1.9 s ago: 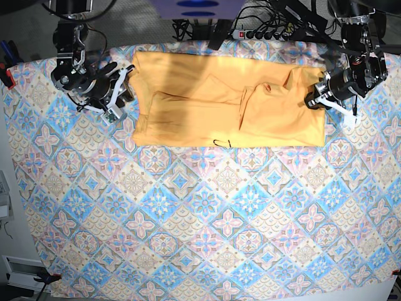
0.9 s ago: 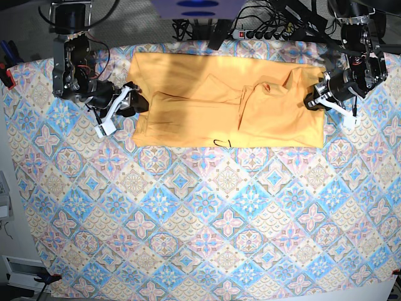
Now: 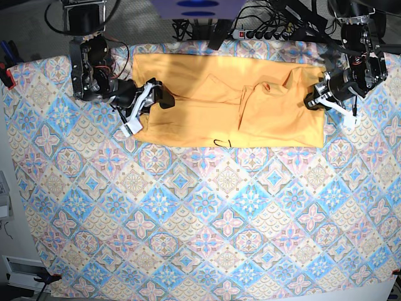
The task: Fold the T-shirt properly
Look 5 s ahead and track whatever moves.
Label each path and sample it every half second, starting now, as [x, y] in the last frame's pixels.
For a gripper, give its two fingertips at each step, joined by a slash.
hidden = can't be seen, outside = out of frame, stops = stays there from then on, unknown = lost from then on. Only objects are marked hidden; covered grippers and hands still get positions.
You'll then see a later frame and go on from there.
yellow T-shirt: [227, 101] [220, 110] [216, 119] [226, 120] [245, 115] [249, 115] stops
robot's left gripper: [308, 103]/[306, 103] [308, 103]/[306, 103] [276, 107]/[274, 108] [273, 107]/[271, 107] [274, 105]/[273, 106] [275, 106]/[273, 107] [275, 106]/[273, 107] [286, 105]/[284, 106] [283, 107]/[278, 109] [297, 97]/[279, 110] [319, 94]/[298, 106]
robot's right gripper: [170, 95]/[159, 99] [163, 93]/[162, 94] [154, 126]/[153, 127] [187, 135]/[186, 136] [245, 120]/[244, 121] [265, 107]/[265, 108] [267, 119]/[258, 131] [203, 129]/[198, 134] [221, 108]/[211, 120] [220, 110]/[210, 121] [226, 120]/[216, 130]

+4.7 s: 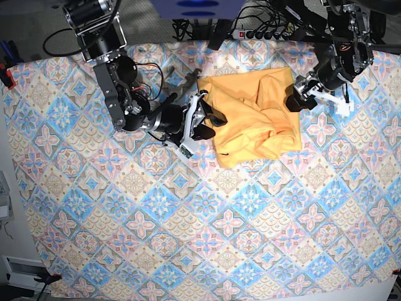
robot's left gripper: [307, 92]/[288, 105] [322, 87]/[302, 100] [321, 90]/[302, 103] [322, 93]/[302, 106] [321, 89]/[303, 104] [336, 90]/[322, 108] [338, 89]/[324, 107] [337, 90]/[324, 107] [327, 91]/[309, 105] stops
robot's right gripper: [221, 115]/[211, 125] [219, 128]/[209, 137] [213, 132]/[202, 140] [220, 129]/[218, 130] [250, 109]/[250, 110] [278, 82]/[278, 90] [245, 127]/[240, 139] [251, 101]/[248, 109] [255, 126]/[252, 135] [263, 121]/[260, 129] [275, 137]/[271, 145]

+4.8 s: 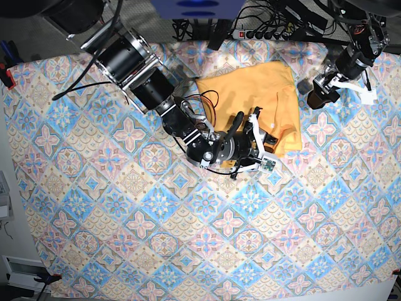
yellow T-shirt: [251, 114] [251, 114] [251, 114] [251, 114] [251, 114] [251, 114] [251, 114] [251, 121] [242, 137] [238, 152] [239, 156]
robot's left gripper: [326, 88]/[309, 102] [311, 89]/[292, 101] [310, 93]/[288, 102] [301, 102]/[287, 107] [311, 107]/[285, 115] [298, 113]/[272, 121] [288, 112]/[262, 119] [274, 116]/[270, 117] [253, 159]/[250, 157] [250, 180]/[247, 177] [266, 183]/[246, 170]
robot's right gripper: [268, 136]/[265, 144] [281, 126]/[278, 138] [267, 148]/[262, 160] [230, 157]/[225, 165] [229, 155]/[225, 163] [229, 153]/[225, 162] [232, 156]/[227, 164] [230, 154]/[225, 162] [212, 161]/[206, 169] [189, 161]/[183, 169] [189, 161]/[183, 168]

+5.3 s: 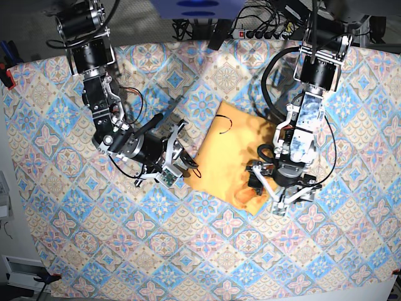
yellow T-shirt: [239, 156] [239, 156] [239, 156] [239, 156] [239, 156] [237, 158] [224, 160] [222, 160] stops
robot's left gripper: [291, 196]/[263, 188] [312, 133]/[285, 140] [301, 117]/[287, 134] [294, 126]/[282, 145] [283, 138]/[271, 156] [276, 156]/[275, 157] [258, 173]/[256, 174] [254, 179]/[252, 178] [252, 173]/[242, 172] [286, 163]/[276, 164] [282, 135]/[272, 136]
robot's right gripper: [189, 160]/[183, 168] [190, 161]/[184, 168] [191, 160]/[185, 167] [191, 160]/[185, 167] [191, 161]/[185, 168] [191, 160]/[185, 168] [190, 161]/[184, 168] [190, 162]/[184, 170] [189, 171]/[183, 178] [181, 167]/[173, 177] [191, 173]/[186, 181]

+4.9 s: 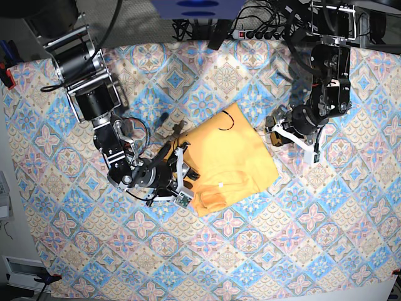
yellow T-shirt: [221, 159] [221, 159] [220, 161] [220, 161] [220, 161] [220, 161] [220, 161] [216, 164] [201, 174] [164, 185] [132, 186]
robot's left gripper: [283, 138]/[272, 139] [277, 127]/[267, 128] [277, 120]/[266, 122] [283, 123]/[272, 125] [292, 123]/[282, 127] [314, 117]/[306, 122] [324, 113]/[317, 120] [323, 109]/[317, 116] [323, 109]/[317, 116] [323, 103]/[316, 110] [323, 99]/[316, 106]
robot's right gripper: [191, 171]/[185, 179] [207, 184]/[201, 192] [213, 202]/[206, 208] [207, 196]/[201, 203] [217, 146]/[212, 156] [255, 134]/[251, 144] [257, 123]/[255, 127] [237, 153]/[234, 157] [197, 175]/[194, 178] [155, 185]/[152, 188] [122, 184]/[118, 187]

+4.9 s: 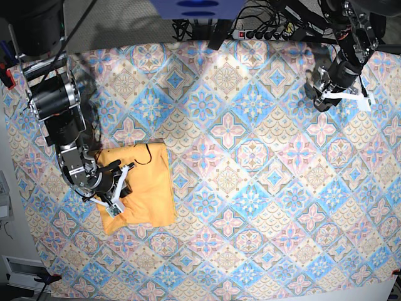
yellow T-shirt: [134, 186] [123, 186] [119, 186] stops
robot's left gripper: [323, 100]/[316, 106] [323, 99]/[316, 105] [322, 98]/[316, 105] [325, 78]/[317, 84] [322, 40]/[314, 46] [299, 7]/[290, 10] outside outside outside outside [264, 2]/[258, 1]
robot's right gripper: [126, 184]/[122, 187] [113, 185]/[109, 187] [111, 188]/[107, 189] [91, 142]/[87, 144] [88, 76]/[84, 78] [93, 21]/[89, 22] outside outside outside outside [167, 15]/[164, 15]

